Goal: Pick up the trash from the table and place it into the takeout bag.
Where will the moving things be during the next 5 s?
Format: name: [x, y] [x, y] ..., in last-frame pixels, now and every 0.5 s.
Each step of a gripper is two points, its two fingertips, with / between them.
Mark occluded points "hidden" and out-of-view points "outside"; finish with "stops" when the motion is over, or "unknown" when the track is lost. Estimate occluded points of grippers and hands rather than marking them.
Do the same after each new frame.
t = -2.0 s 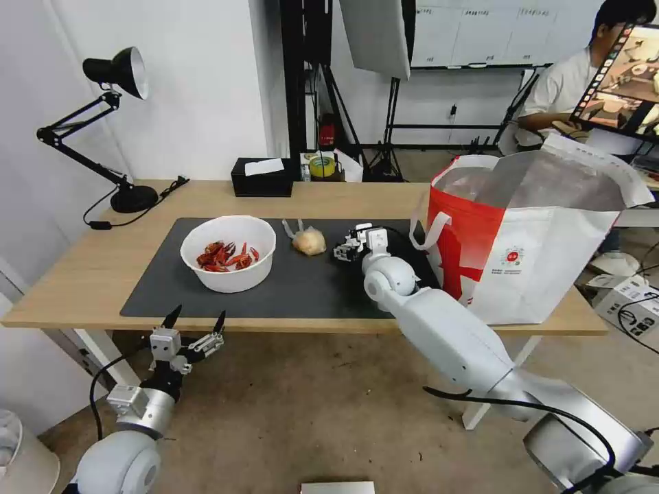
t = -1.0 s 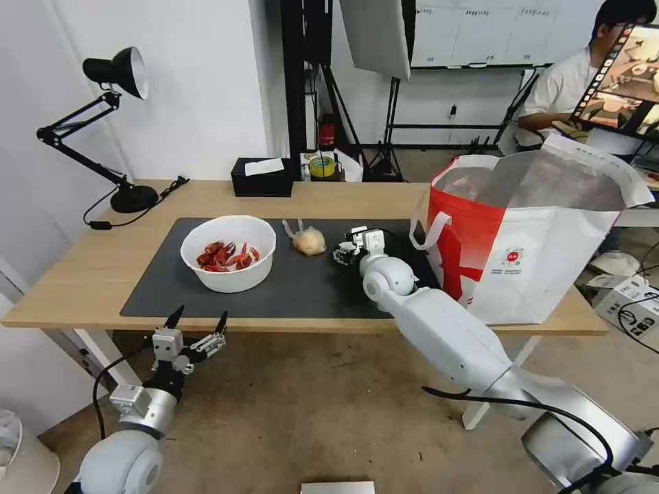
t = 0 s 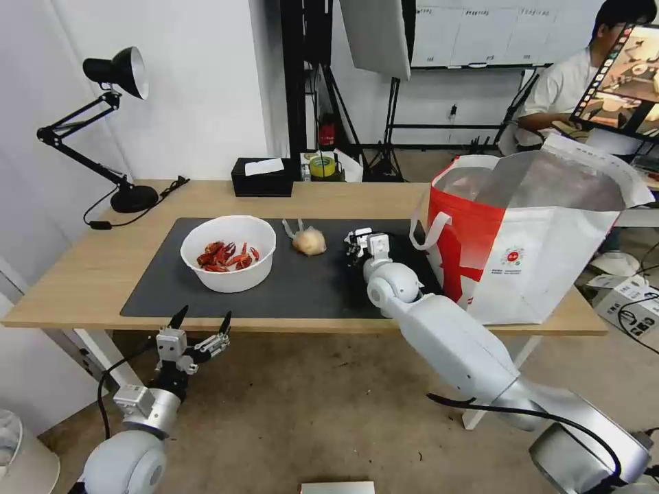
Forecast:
crumpled white tissue: [352, 237] [363, 216] [384, 194] [451, 143] [511, 147] [507, 154] hidden hidden hidden hidden hidden
robot's left gripper: [186, 309]/[231, 314] [186, 306]/[231, 311] [184, 307]/[230, 312] [191, 306]/[237, 311] [205, 306]/[249, 313] [202, 304]/[247, 311] [199, 302]/[244, 308] [196, 302]/[241, 308] [189, 301]/[235, 306] [183, 307]/[229, 312] [180, 314]/[227, 319]
robot's right gripper: [354, 244]/[353, 244] [362, 218]/[362, 218] [377, 204]/[377, 204] [468, 139]/[468, 139] [509, 153]/[508, 153] [515, 160]/[489, 161] [528, 166]/[474, 168] [498, 145]/[446, 149] [426, 199]/[382, 216] [460, 259]/[413, 275] [471, 313]/[424, 321]

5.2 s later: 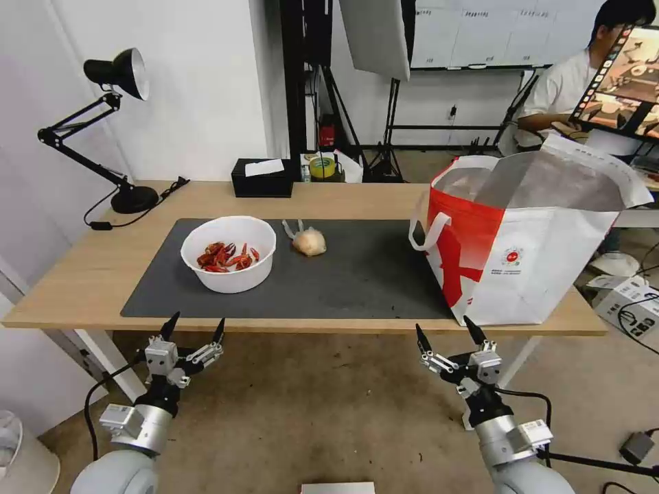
small knotted plastic bag of scraps: [308, 241] [308, 241] [308, 241] [308, 241] [308, 241] [308, 241] [307, 240] [310, 235] [316, 227] [350, 213] [435, 176]
robot's right gripper: [465, 319]/[419, 327] [461, 322]/[415, 331] [432, 278]/[387, 289] [393, 229]/[353, 243] [346, 212]/[311, 220] [325, 223]/[293, 233] [324, 233]/[293, 244] [317, 240]/[300, 246] [323, 227]/[320, 228] [352, 223]/[348, 225] [446, 162]/[442, 163]

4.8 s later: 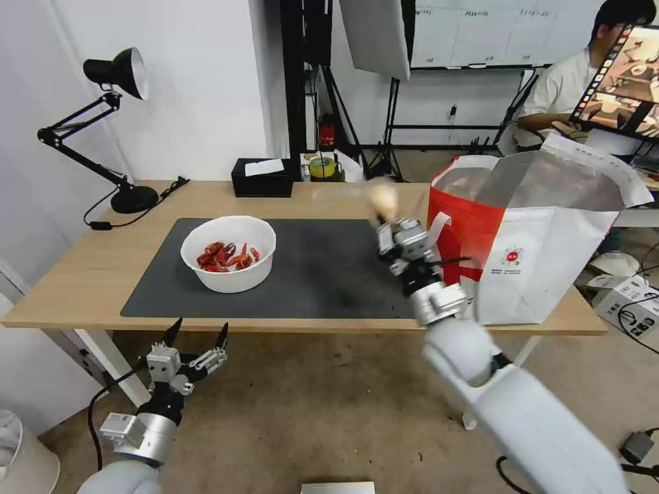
small knotted plastic bag of scraps: [380, 199] [517, 141] [512, 151] [510, 157] hidden hidden hidden hidden hidden hidden hidden
robot's left gripper: [180, 322]/[228, 326] [193, 326]/[240, 330] [192, 329]/[239, 333] [192, 328]/[239, 332] [192, 324]/[240, 328] [188, 324]/[236, 329] [177, 327]/[226, 332] [178, 329]/[227, 334] [179, 330]/[228, 334] [166, 278]/[215, 284] [153, 228]/[199, 232]
robot's right gripper: [390, 193]/[387, 194] [519, 146]/[514, 146] [528, 155]/[503, 155] [546, 158]/[490, 158] [549, 158]/[487, 158] [487, 167]/[432, 172] [447, 247]/[399, 260] [459, 322]/[411, 332] [462, 331]/[413, 341] stops

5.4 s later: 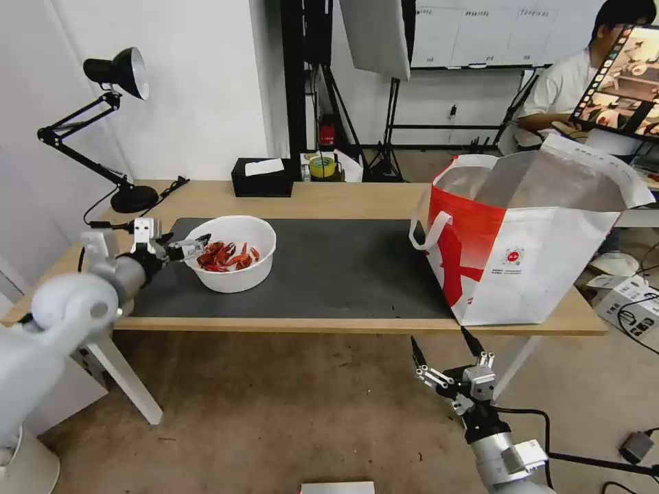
white bowl of crayfish shells: [229, 253] [229, 253] [229, 253] [229, 253] [228, 253] [226, 251] [253, 231] [301, 196] [359, 164] [417, 144] [478, 137]
robot's left gripper: [170, 234]/[210, 234] [169, 244]/[207, 241] [174, 248]/[212, 243] [176, 257]/[213, 249] [183, 260]/[202, 256] [194, 260]/[194, 260] [210, 229]/[210, 229] [267, 181]/[267, 181] [308, 161]/[308, 161] [364, 133]/[364, 133] [420, 127]/[421, 127]

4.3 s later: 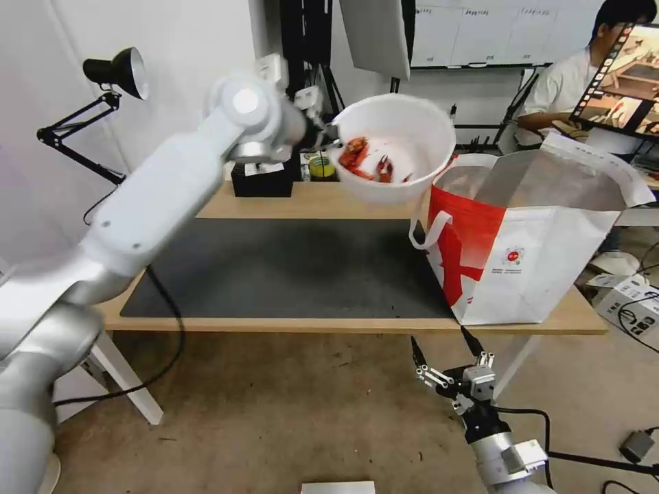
white bowl of crayfish shells: [392, 147] [454, 140] [503, 134] [504, 136] [515, 154] [527, 176] [540, 197] hidden hidden hidden hidden
robot's left gripper: [341, 144]/[341, 144] [398, 127]/[398, 127] [446, 120]/[446, 120] [446, 122]/[446, 122] [467, 133]/[468, 133] [481, 151]/[482, 151] [487, 174]/[487, 174] [472, 181]/[499, 189] [436, 138]/[487, 149] [351, 150]/[396, 162] [268, 195]/[308, 209]

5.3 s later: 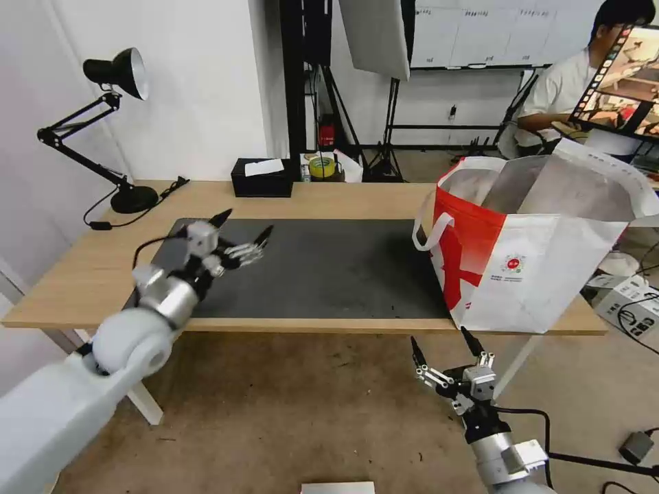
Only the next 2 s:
robot's left gripper: [224, 218]/[267, 234] [178, 263]/[224, 275] [143, 319]/[192, 324] [138, 333]/[188, 336] [138, 336]/[188, 339]

